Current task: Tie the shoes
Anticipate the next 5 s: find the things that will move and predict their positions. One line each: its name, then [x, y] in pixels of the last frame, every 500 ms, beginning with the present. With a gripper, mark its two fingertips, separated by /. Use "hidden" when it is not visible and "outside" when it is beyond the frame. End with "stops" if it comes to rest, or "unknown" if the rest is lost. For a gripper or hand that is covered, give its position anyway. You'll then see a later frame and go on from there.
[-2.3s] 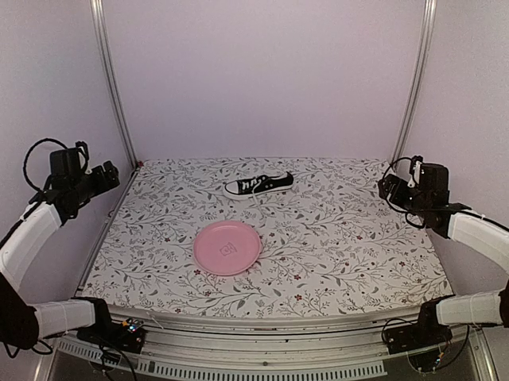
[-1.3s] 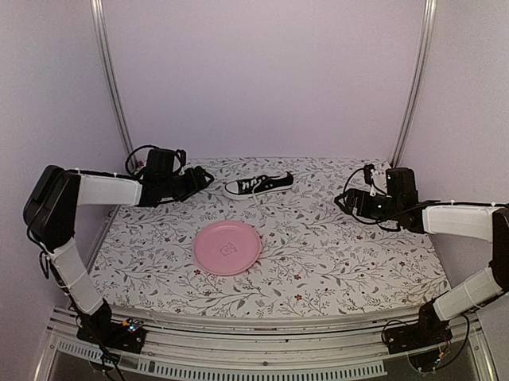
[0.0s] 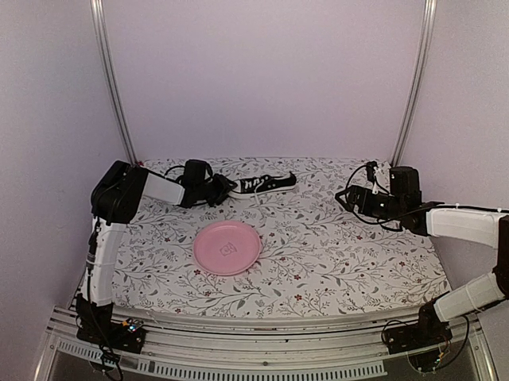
black sneaker with white laces: [262, 186] [268, 184] [275, 183] [271, 195] [272, 237] [273, 279] [275, 283] [276, 283] [278, 283] [281, 284] [283, 285]
robot's left gripper: [230, 193]/[236, 185] [245, 181]/[248, 179] [269, 126]/[273, 128] [219, 157]/[222, 162] [233, 215]/[234, 220] [258, 244]/[260, 248] [262, 242]/[263, 245] [266, 242]/[267, 245] [247, 223]/[258, 233] [240, 252]/[253, 257] [260, 261]/[275, 261]
robot's right gripper: [335, 196]/[356, 202] [343, 193]/[365, 199] [353, 181]/[373, 184] [354, 186]/[364, 180] [327, 219]/[336, 213] [310, 268]/[311, 260] [296, 297]/[303, 285] [297, 290]/[298, 288] [293, 274]/[295, 272] [305, 253]/[322, 246] [318, 272]/[335, 270]

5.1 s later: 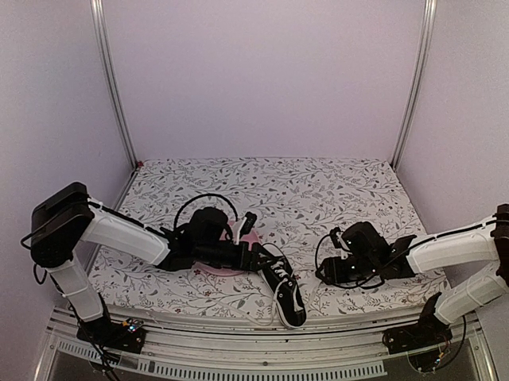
robot's left gripper: [261, 262]/[276, 262] [268, 270]/[284, 270] [266, 268]/[284, 269] [275, 273]/[292, 274] [281, 261]/[297, 264] [267, 288]/[277, 295] [266, 310]/[274, 315] [274, 313]/[276, 315] [274, 305]/[274, 305] [264, 268]/[265, 268] [268, 259]/[268, 259]
robot's right gripper: [316, 274]/[333, 272] [316, 273]/[325, 272] [330, 259]/[331, 259] [335, 249]/[336, 248] [332, 242]/[333, 241] [319, 254]/[320, 253] [319, 253]/[320, 253] [319, 252]/[320, 251] [317, 248]/[318, 248] [311, 243]/[313, 243] [304, 239]/[319, 236]

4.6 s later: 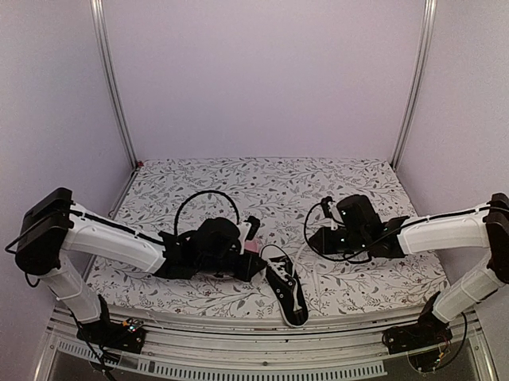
robot's left gripper: [264, 264]/[264, 264] [269, 259]/[269, 259] [270, 261]/[270, 261] [267, 263]/[267, 263] [260, 263]/[267, 265] [256, 280]/[266, 285] [256, 280]/[265, 285] [255, 277]/[265, 282] [247, 279]/[260, 286] [254, 283]/[261, 287] [252, 264]/[252, 265]
robot's right gripper: [310, 241]/[313, 241] [302, 243]/[315, 239] [272, 256]/[277, 250] [266, 264]/[267, 262] [270, 259]/[270, 259] [272, 258]/[273, 257] [263, 268]/[269, 259] [262, 274]/[263, 273] [272, 264]/[272, 264] [274, 263]/[274, 263] [276, 269]/[279, 266]

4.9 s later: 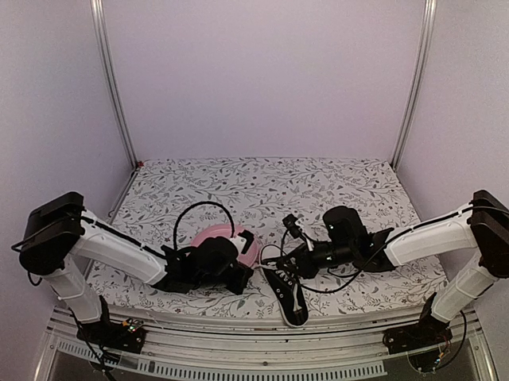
robot's left gripper: [252, 273]/[252, 273] [257, 237]/[258, 237] [261, 235]/[262, 235] [254, 223]/[265, 228] [272, 237]/[287, 242] [288, 251]/[297, 254] [293, 251]/[293, 251] [283, 258]/[283, 258] [279, 262]/[279, 262] stops
robot's right gripper: [276, 267]/[278, 265] [275, 251]/[287, 242] [261, 239]/[267, 234] [268, 233]/[269, 232] [280, 223]/[281, 223] [286, 226]/[286, 226] [297, 227]/[298, 227] [292, 229]/[297, 230] [312, 244]/[328, 246] [312, 264]/[325, 265] [307, 266]/[316, 266]

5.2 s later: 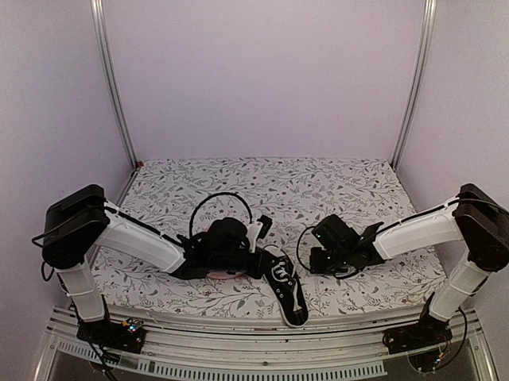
robot's left gripper: [277, 261]/[277, 261] [287, 254]/[289, 255] [289, 257]/[294, 259] [289, 253]/[296, 256] [294, 251]/[294, 251] [281, 258]/[281, 258] [281, 254]/[281, 254] [280, 254]/[280, 254] [279, 253]/[279, 253] [283, 250]/[283, 250] [283, 250]/[284, 250]
robot's right gripper: [313, 264]/[314, 264] [317, 238]/[318, 238] [310, 230]/[310, 230] [309, 226]/[310, 226] [307, 226]/[308, 226] [272, 209]/[277, 208] [295, 226]/[305, 221] [281, 252]/[288, 246] [286, 248]/[287, 248] [305, 247]/[305, 247] [295, 268]/[303, 262]

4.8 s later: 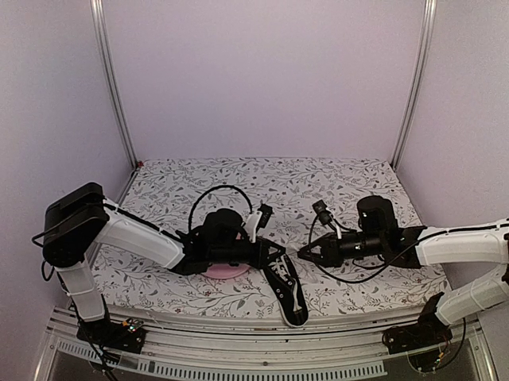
robot's left gripper: [283, 250]/[284, 250] [283, 251]/[283, 251] [283, 251]/[283, 251] [283, 251]/[283, 251] [283, 251]/[283, 252] [282, 252]/[283, 252] [282, 252]/[283, 252] [283, 253]/[283, 253] [269, 256]/[281, 260] [259, 271]/[269, 278] [269, 271]/[275, 276]
robot's right gripper: [298, 256]/[301, 253] [307, 268]/[319, 262] [316, 271]/[328, 269] [312, 272]/[318, 271] [306, 247]/[307, 247] [286, 262]/[287, 261] [283, 270]/[284, 269] [267, 270]/[268, 270] [270, 269]/[271, 269] stops

